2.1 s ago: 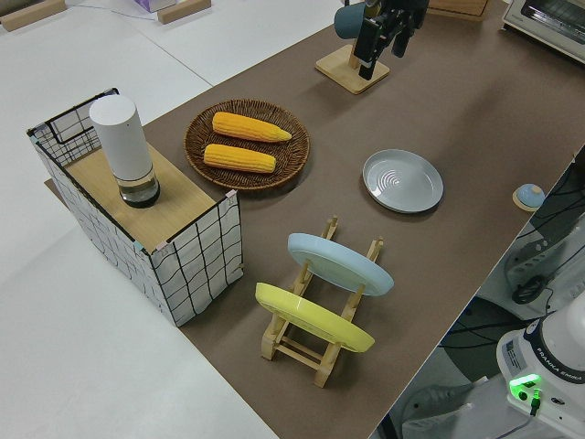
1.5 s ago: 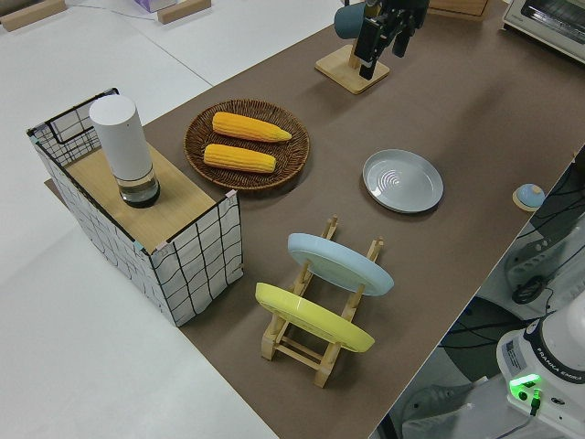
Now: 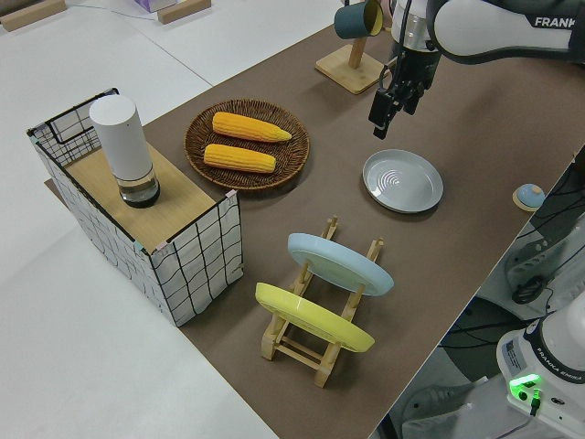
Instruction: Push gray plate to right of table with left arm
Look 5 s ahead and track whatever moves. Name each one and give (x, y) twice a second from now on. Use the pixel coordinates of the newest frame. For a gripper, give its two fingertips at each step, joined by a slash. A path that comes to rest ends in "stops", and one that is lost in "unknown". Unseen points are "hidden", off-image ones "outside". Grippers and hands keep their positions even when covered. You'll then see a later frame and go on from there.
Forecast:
gray plate: (403, 181) (403, 181) (403, 181) (403, 181) (403, 181) (403, 181) (403, 181) (404, 182) (414, 171) (426, 158) (439, 144)
robot's left gripper: (405, 111)/(378, 134) (404, 136)/(379, 159) (403, 156)/(380, 179) (401, 179)/(379, 203) (398, 196)/(376, 219) (397, 198)/(375, 220) (387, 205)/(379, 214) (383, 206)/(382, 207) (392, 197)/(392, 198) (409, 177)/(408, 178) (432, 158)/(432, 159)

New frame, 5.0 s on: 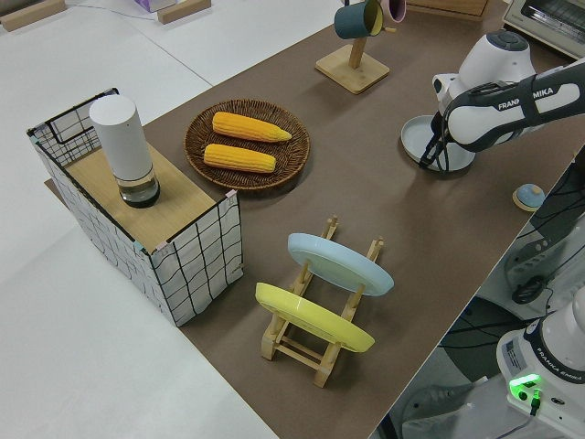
gray plate: (439, 144) (461, 125) (481, 108) (492, 97) (497, 91) stops
robot's left gripper: (432, 158)/(432, 159) (452, 143)/(452, 144) (469, 128)/(469, 129) (480, 117)/(480, 118) (488, 109)/(488, 109) (489, 107)/(486, 114) (494, 92)/(485, 112) (483, 91)/(476, 109) (463, 78)/(452, 94) (453, 76)/(436, 93) (428, 83)/(406, 101)

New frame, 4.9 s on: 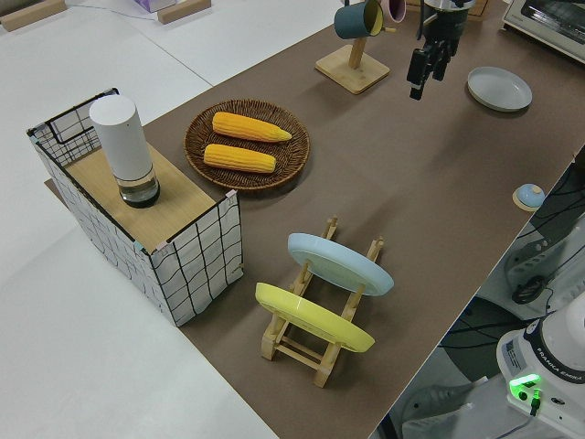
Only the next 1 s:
robot's left gripper: (435, 81)/(415, 99) (408, 91)/(380, 112) (396, 82)/(365, 103)

